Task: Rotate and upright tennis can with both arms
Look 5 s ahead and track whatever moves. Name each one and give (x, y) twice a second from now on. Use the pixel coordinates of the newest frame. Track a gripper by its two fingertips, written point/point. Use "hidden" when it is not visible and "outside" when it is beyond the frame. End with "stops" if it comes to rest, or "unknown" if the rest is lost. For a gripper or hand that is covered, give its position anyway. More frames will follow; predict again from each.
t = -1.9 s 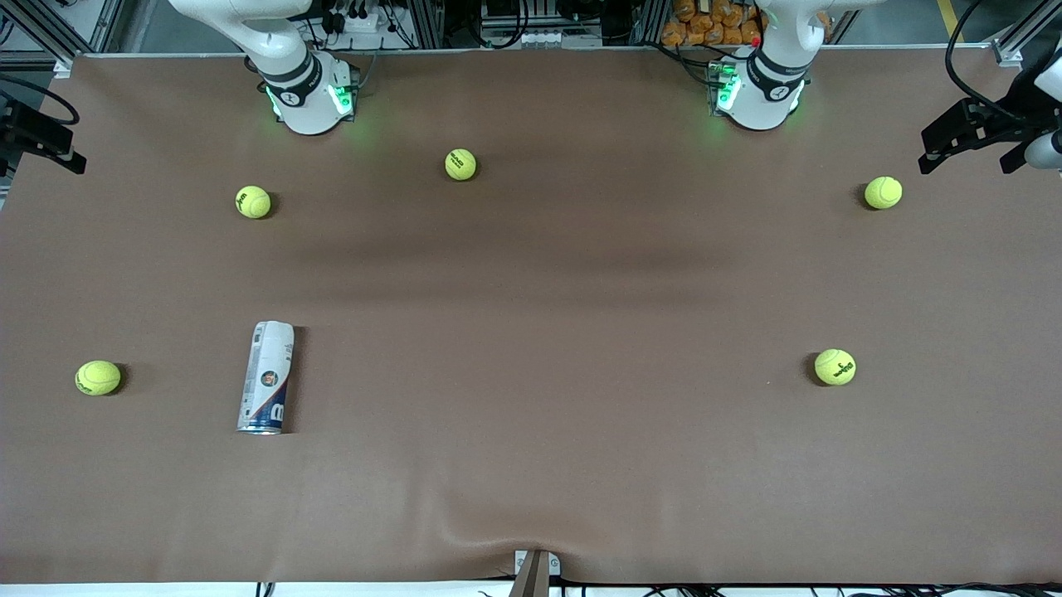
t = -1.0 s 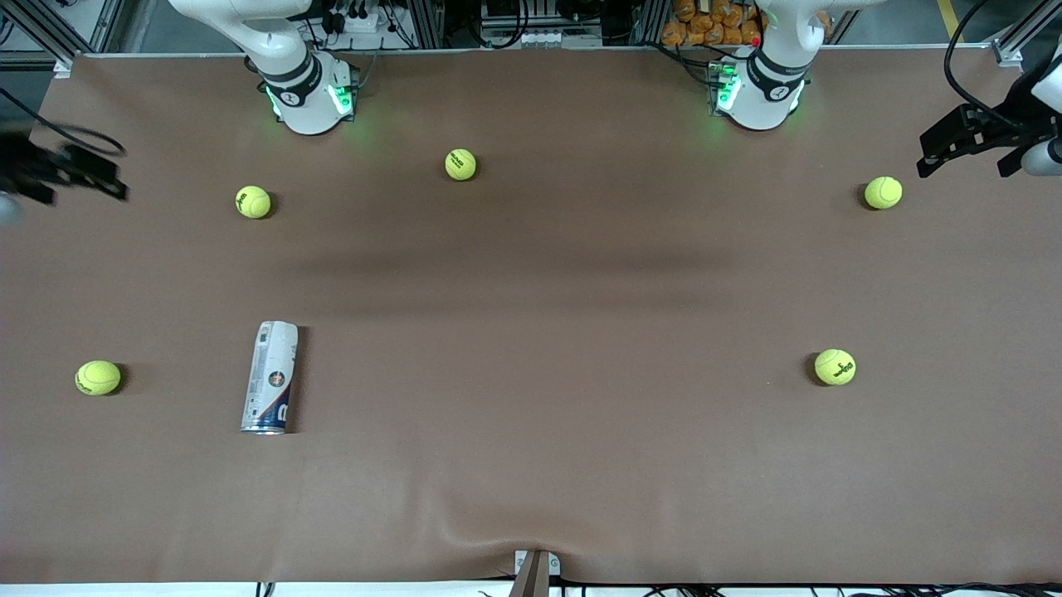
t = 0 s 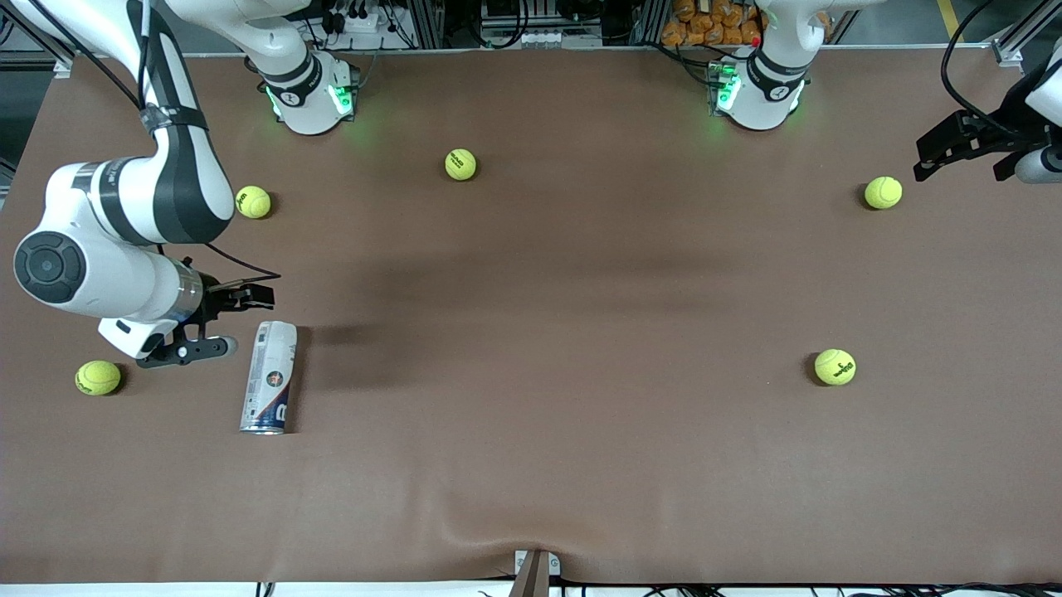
white and blue tennis ball can: (269, 378) (269, 378) (269, 378) (269, 378) (269, 378) (269, 378) (275, 376) (285, 386) (295, 397) (365, 382) (459, 354)
robot's left gripper: (919, 176)/(993, 175) (917, 179)/(990, 178) (917, 180)/(990, 178) (916, 181)/(989, 180) (916, 181)/(988, 180) (916, 181)/(988, 180) (915, 182)/(988, 181) (912, 186)/(984, 184) (910, 188)/(981, 187) (901, 199)/(971, 199) (894, 209)/(964, 209)
robot's right gripper: (216, 313)/(267, 304) (215, 315)/(265, 307) (227, 343)/(276, 336) (235, 366)/(283, 359) (248, 381)/(294, 372) (244, 386)/(290, 377) (246, 384)/(290, 374) (253, 385)/(287, 376) (268, 403)/(292, 389) (346, 400)/(365, 378) (457, 360)/(469, 330)

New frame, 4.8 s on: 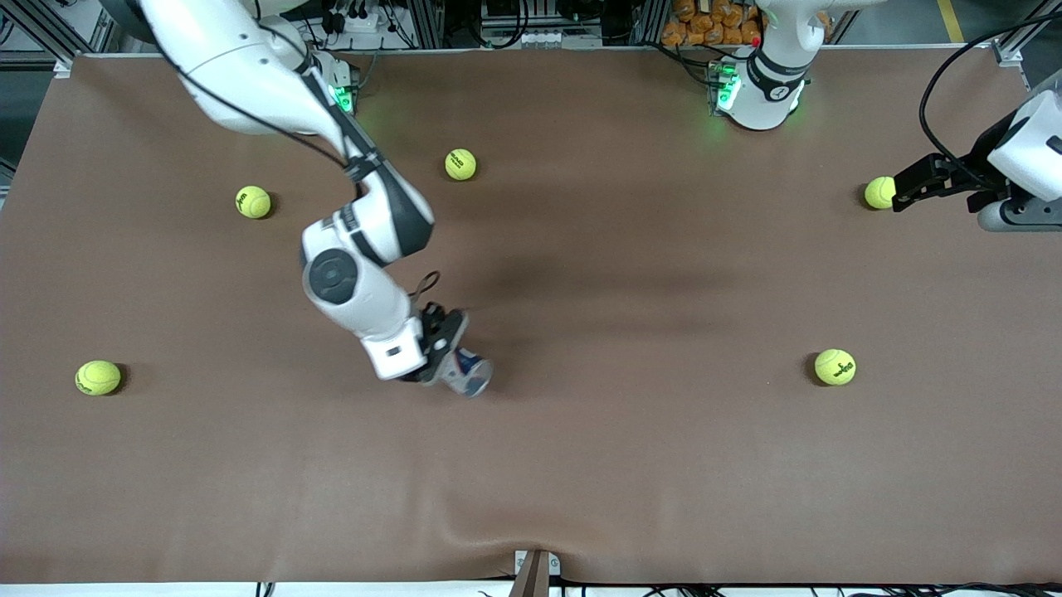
white and blue tennis ball can: (445, 360) (490, 341) (527, 327) (535, 329) (541, 332) (541, 332) (541, 332) (541, 332) (541, 332) (541, 332) (535, 341)
robot's left gripper: (897, 207)/(966, 207) (886, 217)/(954, 218) (875, 224)/(942, 225) (858, 229)/(924, 233) (819, 236)/(883, 244) (738, 258)/(789, 268) (651, 293)/(691, 293) (597, 335)/(624, 320) (578, 340)/(600, 320) (572, 345)/(587, 326) (569, 354)/(571, 350)
robot's right gripper: (431, 370)/(445, 343) (503, 348)/(505, 316) (537, 341)/(532, 313) (544, 348)/(537, 313) (547, 351)/(541, 313) (532, 338)/(542, 298) (423, 382)/(455, 341) (262, 412)/(316, 383) (115, 327)/(177, 309) (47, 233)/(113, 229) (30, 208)/(97, 207)

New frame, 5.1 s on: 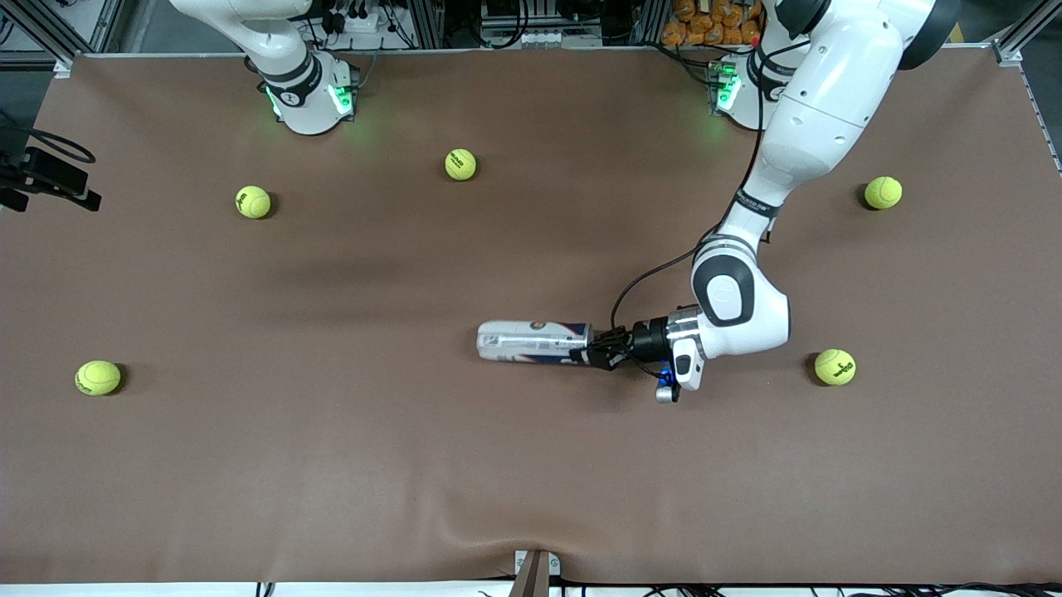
white and blue tennis ball can: (534, 343) (538, 357) (542, 334) (524, 297) (514, 262) (516, 251) stops
robot's left gripper: (569, 357)/(570, 355) (575, 381)/(576, 379) (574, 354)/(575, 353) (528, 302)/(531, 301) (499, 265)/(502, 265) (504, 248)/(506, 248) (499, 254)/(519, 251) (480, 244)/(531, 235) (553, 239)/(611, 220) (706, 261)/(768, 240) (827, 235)/(898, 228)

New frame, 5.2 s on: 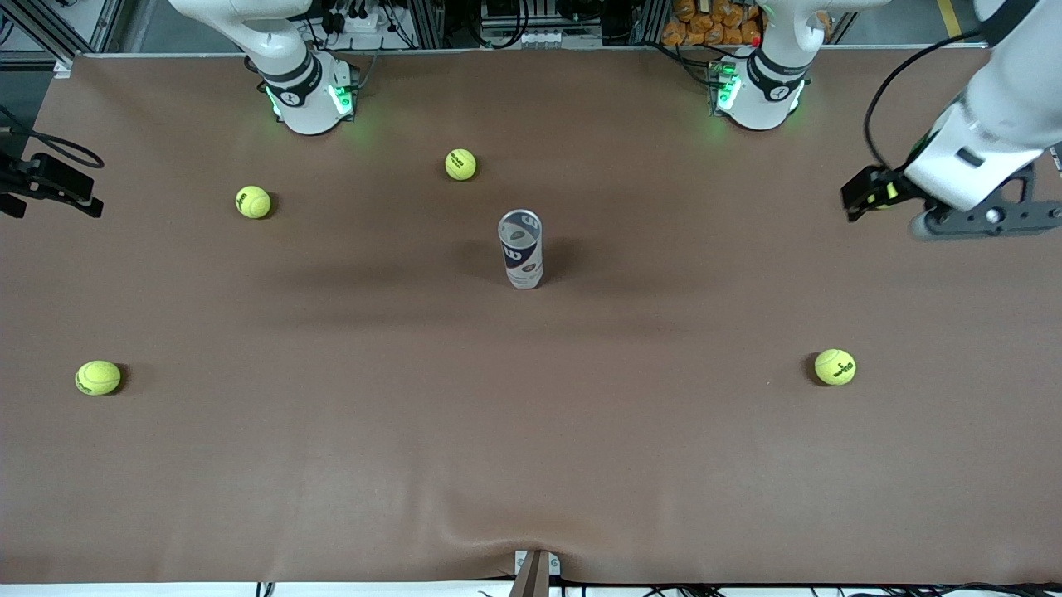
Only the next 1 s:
robot's left gripper: (851, 216)/(923, 212) (883, 185)/(956, 182) (886, 182)/(956, 182)

